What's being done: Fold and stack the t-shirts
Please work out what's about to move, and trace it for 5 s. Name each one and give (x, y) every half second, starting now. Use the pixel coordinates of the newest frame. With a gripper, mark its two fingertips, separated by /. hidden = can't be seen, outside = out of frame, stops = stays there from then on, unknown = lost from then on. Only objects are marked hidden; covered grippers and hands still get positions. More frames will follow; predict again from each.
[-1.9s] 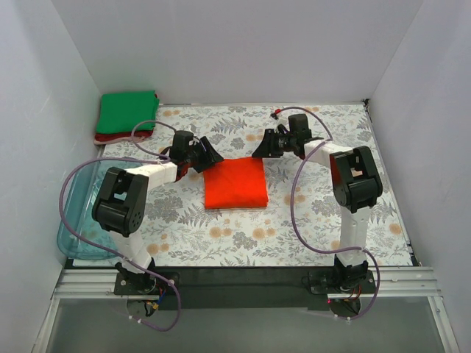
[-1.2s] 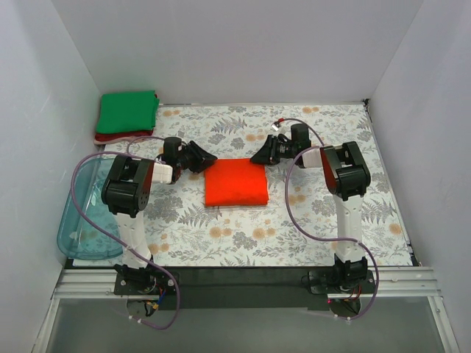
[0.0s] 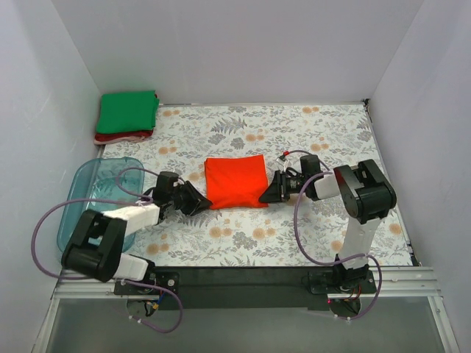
folded orange t-shirt: (236, 182) (236, 182) (236, 183) (237, 183) (237, 182) (237, 181) (238, 180) (237, 180) (232, 173) (204, 143) (180, 124)
robot's left gripper: (209, 207)/(212, 203) (170, 183)/(190, 171) (160, 185)/(182, 174) (153, 190)/(173, 175) (152, 192)/(171, 175) (163, 191)/(182, 176) (193, 187)/(208, 169) (216, 188)/(225, 176) (215, 173)/(216, 172) (186, 136)/(187, 136) (164, 106)/(166, 106)
robot's right gripper: (258, 198)/(260, 199) (219, 187)/(222, 187) (220, 193)/(222, 194) (207, 183)/(217, 177) (207, 212)/(215, 199) (218, 201)/(218, 201) (222, 186)/(222, 186) (220, 193)/(220, 193) (214, 198)/(222, 191) (235, 214)/(248, 202) (243, 227)/(255, 216)

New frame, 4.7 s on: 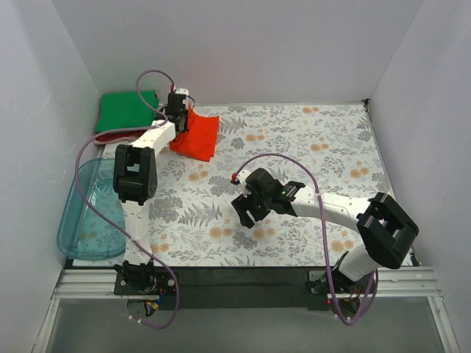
folded orange t-shirt: (195, 135) (173, 119) (163, 111) (149, 104) (137, 101) (132, 103) (128, 107) stops
robot's left gripper: (178, 127)/(180, 127) (155, 104)/(157, 104) (144, 97)/(146, 98) (126, 95)/(128, 95) (115, 98)/(117, 98) (110, 106)/(113, 106) (94, 110)/(115, 108) (127, 98)/(148, 88) (142, 152)/(167, 145) (118, 191)/(142, 176) (122, 190)/(146, 180)
robot's right gripper: (242, 223)/(254, 211) (244, 228)/(257, 217) (244, 228)/(257, 217) (244, 230)/(257, 220) (243, 230)/(256, 220) (243, 231)/(256, 221) (244, 230)/(257, 221) (266, 203)/(284, 197) (315, 173)/(343, 173) (332, 187)/(360, 189) (330, 187)/(359, 187)

